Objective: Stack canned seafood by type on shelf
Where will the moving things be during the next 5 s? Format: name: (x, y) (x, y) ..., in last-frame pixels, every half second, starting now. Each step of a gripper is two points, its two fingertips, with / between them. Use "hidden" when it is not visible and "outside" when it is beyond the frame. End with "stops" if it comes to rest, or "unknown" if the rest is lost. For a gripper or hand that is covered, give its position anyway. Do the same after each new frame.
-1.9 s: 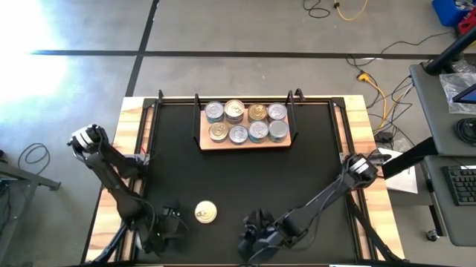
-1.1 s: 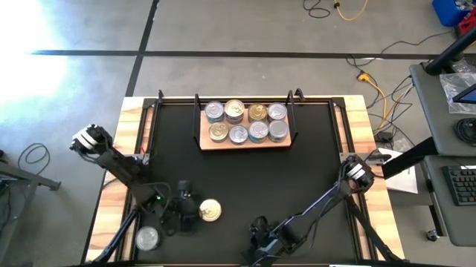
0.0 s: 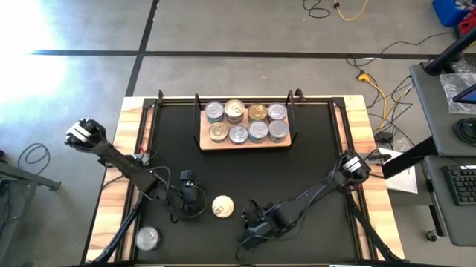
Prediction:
gold pull-tab can: (223, 207) (225, 206) (227, 205) (228, 206) (230, 209) (232, 211) (234, 211) (235, 210) (238, 206) (242, 190) (241, 161)
left gripper: (205, 208)/(205, 205) (212, 212)/(212, 201) (219, 215)/(219, 197) (224, 217)/(225, 197) (229, 219)/(230, 199) (234, 221)/(235, 201) (236, 221)/(237, 201) (237, 220)/(238, 201) (239, 217)/(241, 196) (243, 201)/(246, 179) (240, 173)/(244, 151)
right gripper: (242, 226)/(243, 212) (237, 221)/(240, 204) (233, 216)/(236, 197) (231, 216)/(235, 197) (231, 217)/(234, 200) (230, 219)/(234, 202) (231, 219)/(235, 202) (233, 219)/(237, 201) (241, 216)/(244, 196) (257, 198)/(257, 178) (268, 168)/(270, 149)

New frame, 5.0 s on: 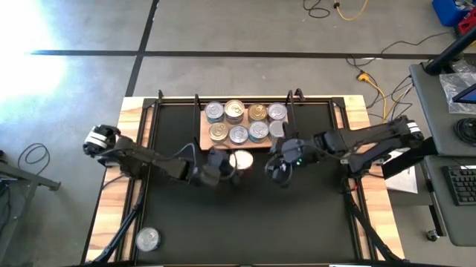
gold pull-tab can: (241, 161) (236, 146) (225, 139) (221, 133) (220, 130) (221, 126) stops
left gripper: (240, 173)/(244, 151) (234, 157)/(241, 137) (222, 150)/(231, 130) (218, 143)/(227, 124) (218, 140)/(227, 121) (219, 137)/(227, 118) stops
right gripper: (268, 168)/(270, 149) (265, 162)/(267, 146) (249, 158)/(251, 145) (239, 147)/(241, 138) (228, 133)/(229, 127) (223, 127)/(224, 123) (221, 126)/(222, 122) (220, 127)/(222, 122) (221, 126)/(222, 122) (222, 125)/(223, 121) (233, 121)/(234, 117)

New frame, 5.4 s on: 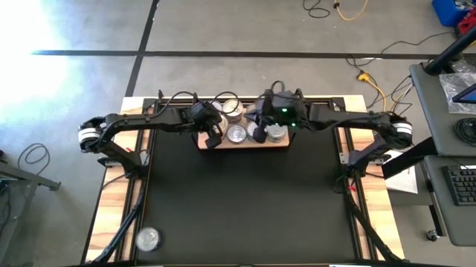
gold pull-tab can: (217, 133) (217, 133) (214, 133) (213, 133) (213, 133) (213, 133) (211, 133) (210, 133) (208, 132) (205, 132) (202, 131)
right gripper: (244, 117)/(245, 113) (224, 122)/(225, 119) (219, 121)/(220, 116) (218, 122)/(219, 117) (217, 125)/(218, 120) (216, 126)/(217, 121) (215, 126)/(216, 122) (214, 127)/(215, 122) stops

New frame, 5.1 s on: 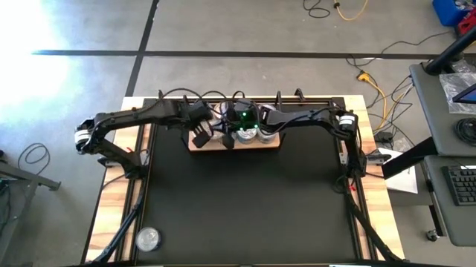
gold pull-tab can: (215, 128) (210, 153) (208, 170) stops
left gripper: (207, 136)/(215, 117) (198, 144)/(204, 125) (193, 174)/(199, 158) (201, 157)/(205, 146) (210, 133)/(211, 128) (198, 128)/(198, 123) (194, 131)/(194, 126) (198, 136)/(198, 131) (196, 128)/(197, 123) (195, 118)/(195, 113) (193, 112)/(192, 107)
right gripper: (212, 128)/(213, 125) (220, 128)/(221, 125) (230, 143)/(230, 139) (240, 145)/(240, 140) (249, 144)/(249, 139) stops

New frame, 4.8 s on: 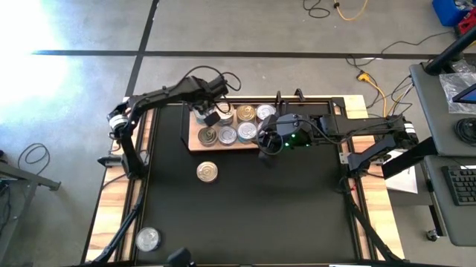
left gripper: (195, 111)/(193, 106) (192, 113)/(190, 108) (196, 120)/(193, 114) (196, 120)/(201, 111) (196, 119)/(206, 108) (196, 120)/(207, 109) (199, 125)/(208, 113) (207, 136)/(209, 122) (202, 186)/(202, 176) (210, 200)/(204, 192) (210, 190)/(191, 174)
right gripper: (252, 142)/(252, 137) (251, 142)/(251, 137) (252, 139)/(252, 134) (254, 134)/(254, 130) (255, 131)/(255, 127) (255, 131)/(255, 127) (253, 131)/(253, 127) (248, 131)/(248, 127) (242, 148)/(242, 144) (250, 179)/(250, 175) (260, 197)/(261, 193)

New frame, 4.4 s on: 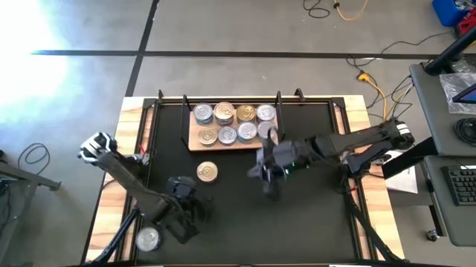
gold pull-tab can: (207, 172) (207, 172) (207, 172) (208, 170) (211, 170) (216, 174) (220, 181) stops
left gripper: (210, 202)/(207, 195) (210, 192)/(194, 178) (209, 183)/(184, 163) (210, 180)/(186, 162) (217, 178)/(200, 161) (222, 182)/(211, 165) (219, 195)/(210, 174) (206, 206)/(196, 180) (179, 208)/(178, 189) (177, 205)/(180, 187) (184, 206)/(186, 186)
right gripper: (248, 176)/(248, 171) (258, 193)/(259, 189) (265, 209)/(265, 204) (259, 219)/(259, 206) (259, 217)/(260, 199) (260, 216)/(260, 196) (254, 211)/(256, 192) (240, 196)/(244, 180) (241, 186)/(249, 169) (249, 184)/(252, 168) (250, 186)/(252, 169)

